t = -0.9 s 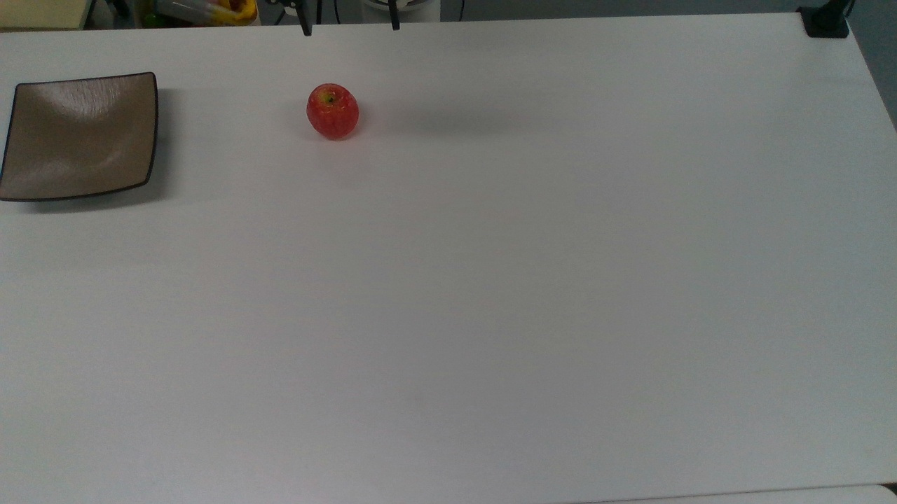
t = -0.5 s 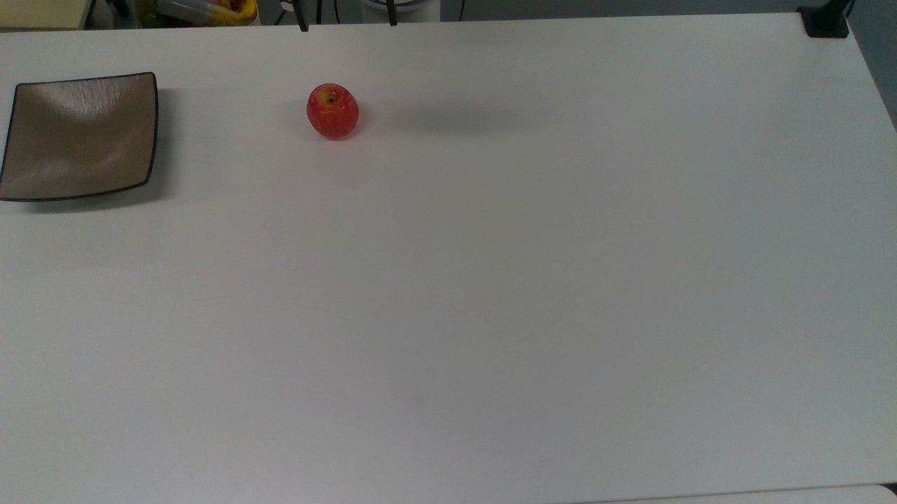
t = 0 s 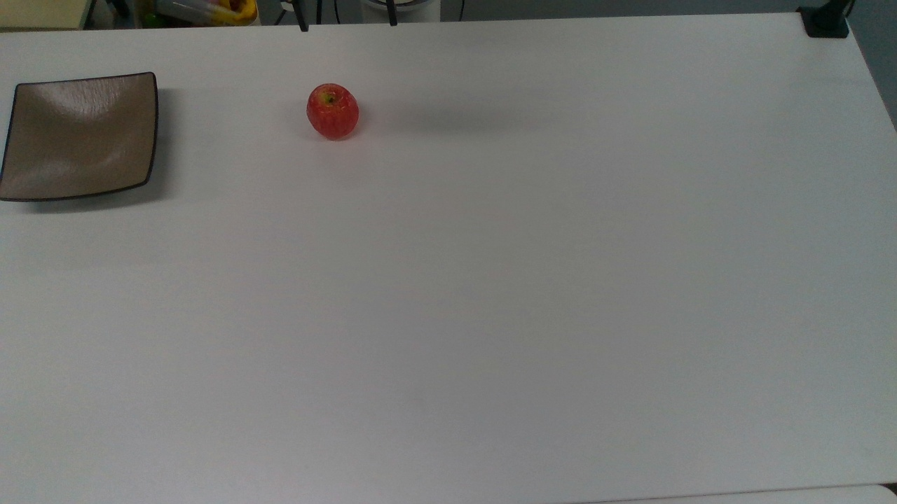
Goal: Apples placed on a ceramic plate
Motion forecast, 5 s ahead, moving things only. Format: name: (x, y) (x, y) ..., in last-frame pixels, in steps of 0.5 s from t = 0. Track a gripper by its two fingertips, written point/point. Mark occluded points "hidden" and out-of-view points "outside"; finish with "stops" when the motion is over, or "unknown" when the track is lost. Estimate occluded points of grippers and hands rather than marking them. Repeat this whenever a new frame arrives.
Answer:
red apple: (332, 111) (332, 111) (332, 111) (332, 111) (332, 111) (332, 111) (332, 111) (332, 111) (331, 110) (323, 92) (316, 51)
gripper: (308, 28)/(388, 23) (319, 38)/(396, 25) (335, 24)/(405, 6) (318, 35)/(383, 18) (306, 49)/(364, 27) (308, 85)/(362, 65) (300, 102)/(352, 82) (305, 118)/(353, 98) (307, 119)/(347, 102) (299, 105)/(339, 89) (288, 60)/(337, 46)

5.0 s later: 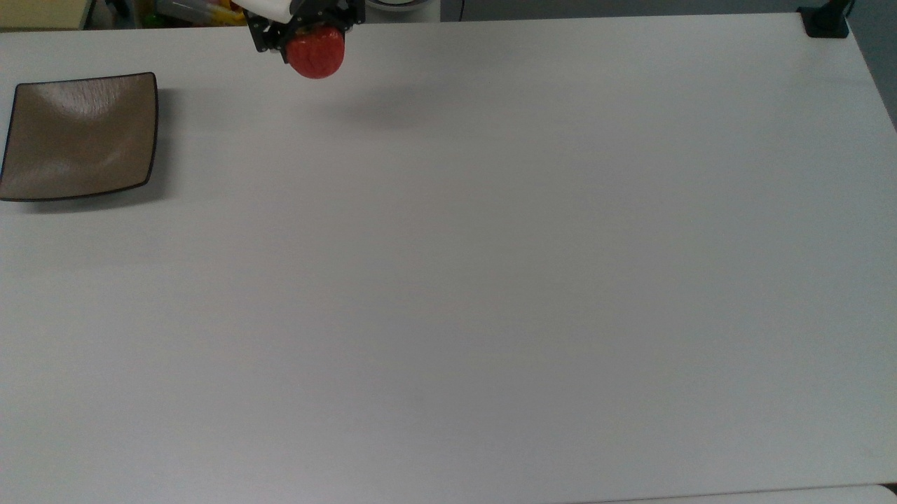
red apple: (315, 48) (301, 7) (235, 13) (105, 62) (82, 125) (88, 135) stops
gripper: (286, 56)/(336, 42) (272, 19)/(329, 4) (205, 26)/(264, 10) (79, 76)/(137, 62) (60, 135)/(112, 122) (65, 149)/(115, 136) (68, 145)/(123, 129) (38, 127)/(108, 120) (87, 66)/(167, 70) outside (359, 0)/outside

